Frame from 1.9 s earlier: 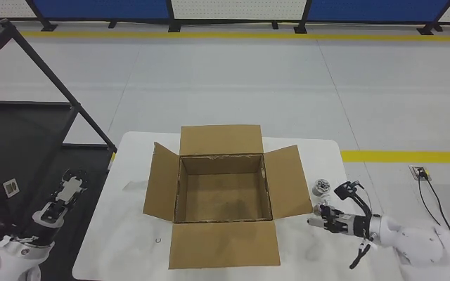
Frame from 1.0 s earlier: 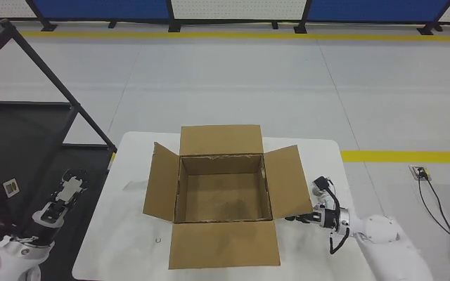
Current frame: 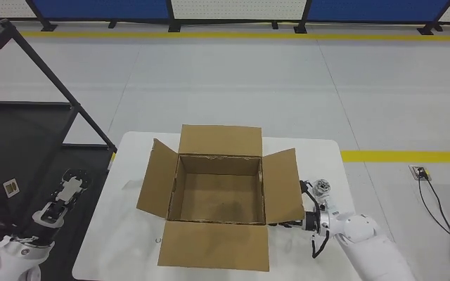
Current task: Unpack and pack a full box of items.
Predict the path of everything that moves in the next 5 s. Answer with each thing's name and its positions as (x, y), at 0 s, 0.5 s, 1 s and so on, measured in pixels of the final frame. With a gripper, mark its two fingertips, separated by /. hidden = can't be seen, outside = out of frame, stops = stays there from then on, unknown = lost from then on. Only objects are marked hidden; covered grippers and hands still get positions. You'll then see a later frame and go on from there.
white plastic bottle: (330, 209) (330, 209) (330, 209) (330, 209) (330, 209) (331, 209) (331, 209) (341, 200) (339, 188) (329, 181) (310, 177)
robot's right gripper: (265, 216)/(265, 216) (294, 202)/(295, 201) (331, 215)/(349, 204) (332, 227)/(353, 211) (321, 225)/(352, 208) (326, 218)/(342, 210) (325, 218)/(340, 211) (336, 204)/(345, 202) (333, 189)/(342, 188) (327, 186)/(335, 184) (299, 168)/(308, 166)

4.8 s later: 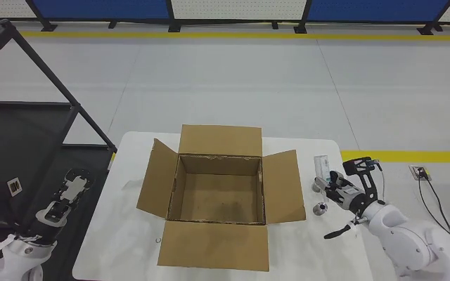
white plastic bottle: (323, 177) (290, 176) (257, 175) (224, 174) (218, 181) (218, 186) (221, 188) (222, 188) (223, 188) hidden hidden
robot's left gripper: (85, 171)/(81, 180) (67, 179)/(67, 183) (61, 182)/(58, 186) stops
robot's right gripper: (317, 178)/(326, 177) (263, 166)/(271, 163) (223, 172)/(232, 169) (219, 176)/(228, 172) (215, 187)/(222, 183) (217, 188)/(223, 182) (220, 191)/(227, 186) (223, 190)/(230, 185) (223, 190)/(230, 185) (213, 198)/(241, 178) (205, 199)/(232, 175)

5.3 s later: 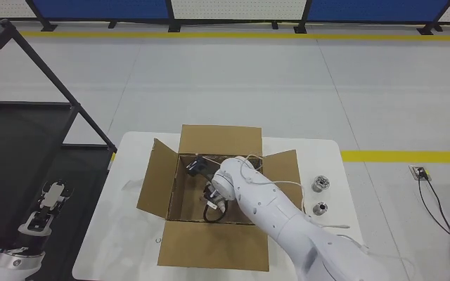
white plastic bottle: (217, 197) (209, 200) (205, 200) stops
small metal cylinder: (320, 209) (320, 209) (320, 209) (320, 209) (320, 209) (320, 209) (320, 209) (320, 209) (327, 194) (319, 175) (248, 180)
robot's right gripper: (200, 201)/(226, 175) (194, 200)/(219, 170) (194, 201)/(219, 170) (205, 189)/(233, 156) (299, 196)/(339, 178) (312, 210)/(349, 204) (308, 215)/(342, 210) (308, 211)/(334, 209) (318, 201)/(325, 200) (321, 168)/(330, 166) (236, 184)/(244, 177)

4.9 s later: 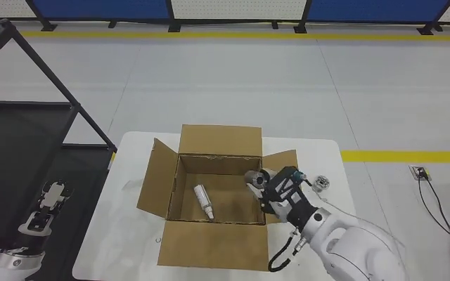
small metal cylinder: (255, 179) (217, 181) (219, 183) (221, 184) (223, 185) hidden (223, 185) stops
wide metal coupling: (321, 184) (321, 184) (321, 184) (321, 184) (321, 184) (321, 184) (321, 184) (321, 184) (321, 184) (321, 184) (334, 173)
robot's right gripper: (249, 182)/(257, 175) (209, 182)/(215, 176) (211, 185)/(216, 180) (215, 190)/(221, 184) (208, 194)/(228, 176) (199, 194)/(221, 171) (242, 178)/(282, 154) (322, 173)/(366, 173) (311, 188)/(346, 187) (305, 186)/(335, 186) (321, 175)/(333, 175)

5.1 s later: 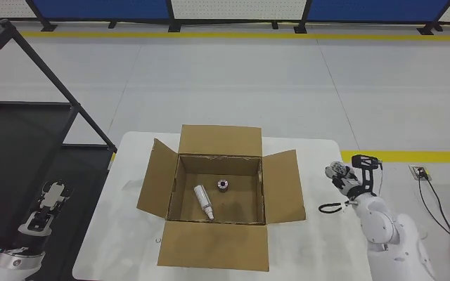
wide metal coupling: (337, 170) (301, 171) (234, 185) (231, 185) (234, 191) hidden hidden hidden hidden (240, 193) (240, 193)
robot's left gripper: (61, 182)/(58, 186) (61, 182)/(58, 186) (61, 182)/(58, 186) (61, 182)/(58, 186) (61, 182)/(58, 186) (61, 182)/(58, 186) (61, 182)/(58, 186) (72, 186)/(72, 195) (84, 191)/(88, 203) (137, 198)/(153, 219) (163, 204)/(182, 234)
robot's right gripper: (328, 168)/(341, 170) (298, 170)/(312, 164) (228, 193)/(240, 182) (225, 190)/(236, 182) (228, 196)/(239, 188) (226, 199)/(241, 187) (219, 203)/(246, 179) (208, 213)/(237, 172) (211, 210)/(241, 171) (259, 174)/(290, 157) (288, 180)/(311, 176)

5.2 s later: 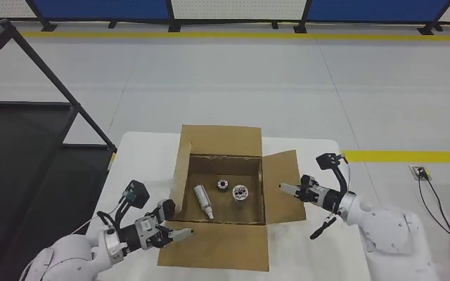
robot's left gripper: (172, 204)/(192, 234) (186, 204)/(207, 231) (190, 203)/(208, 222) (192, 206)/(211, 224) (194, 205)/(213, 218) (196, 204)/(214, 215) (184, 201)/(195, 222) (151, 232)/(156, 255) (147, 235)/(155, 250) (134, 213)/(128, 208) (140, 198)/(138, 174)
robot's right gripper: (279, 187)/(302, 182) (255, 195)/(266, 178) (234, 178)/(245, 172) (227, 181)/(242, 175) (219, 181)/(239, 176) (218, 179)/(240, 174) (223, 167)/(240, 163) (228, 158)/(244, 154) (228, 153)/(243, 153) (230, 150)/(243, 149) (227, 159)/(240, 156)

